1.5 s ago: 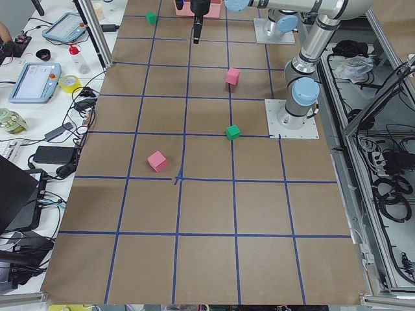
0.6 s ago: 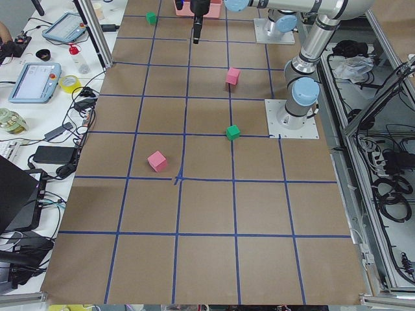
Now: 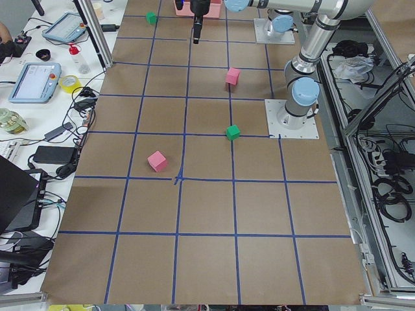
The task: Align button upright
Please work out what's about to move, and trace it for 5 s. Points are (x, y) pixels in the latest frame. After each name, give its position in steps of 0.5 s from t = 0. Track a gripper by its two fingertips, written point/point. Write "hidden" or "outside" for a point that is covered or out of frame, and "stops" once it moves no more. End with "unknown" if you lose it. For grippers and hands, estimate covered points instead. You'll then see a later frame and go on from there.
robot's right gripper: outside outside outside outside outside outside (196, 0)/outside (196, 3)/outside (197, 6)/outside stops

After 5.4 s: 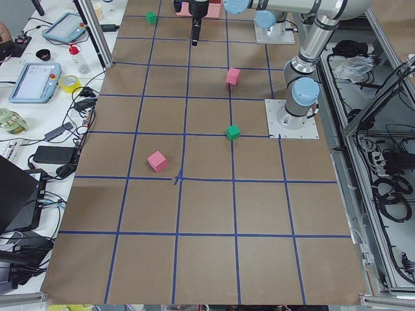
yellow push button: hidden hidden hidden hidden hidden hidden (182, 32) (184, 45) (187, 59) (188, 61) (189, 63)
robot's right gripper: (198, 9)/(198, 5) (198, 7)/(198, 4) outside outside outside (180, 22)/(181, 19) (179, 44)/(179, 41) (182, 58)/(181, 54) (184, 64)/(184, 61) (185, 67)/(185, 64) (186, 69)/(186, 65)

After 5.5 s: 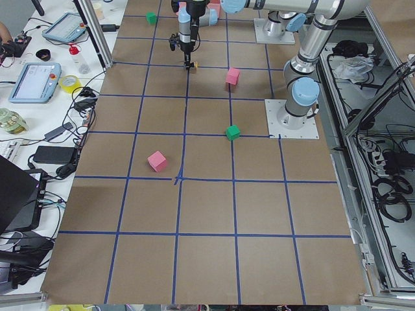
robot's left gripper: (192, 45)/(193, 32) (194, 52)/(194, 39) (194, 49)/(193, 36) (190, 53)/(189, 40) (189, 58)/(188, 44) (193, 59)/(192, 47) (193, 63)/(192, 52) (190, 70)/(190, 59) (191, 72)/(191, 61) (191, 70)/(191, 66) (189, 66)/(189, 62)
robot's right gripper: (187, 69)/(187, 65) (187, 69)/(187, 65) (185, 63)/(185, 53) (184, 41)/(184, 31) (193, 12)/(194, 3) outside outside stops

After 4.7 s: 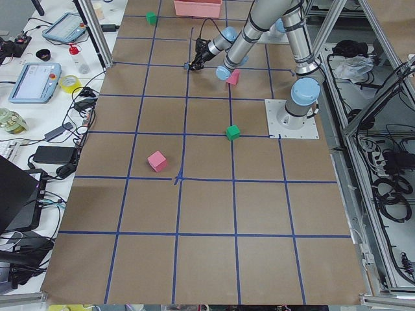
yellow push button: (191, 66) (185, 60) (182, 56) hidden hidden hidden hidden hidden (190, 63) stops
robot's left gripper: (191, 70)/(191, 66) (187, 63)/(187, 59) (183, 58)/(183, 54) (190, 53)/(188, 48) (188, 50)/(184, 47) (187, 55)/(183, 53) (191, 59)/(187, 57) (193, 61)/(185, 57) (193, 59)/(181, 52) (190, 54)/(178, 45) (195, 50)/(189, 38)

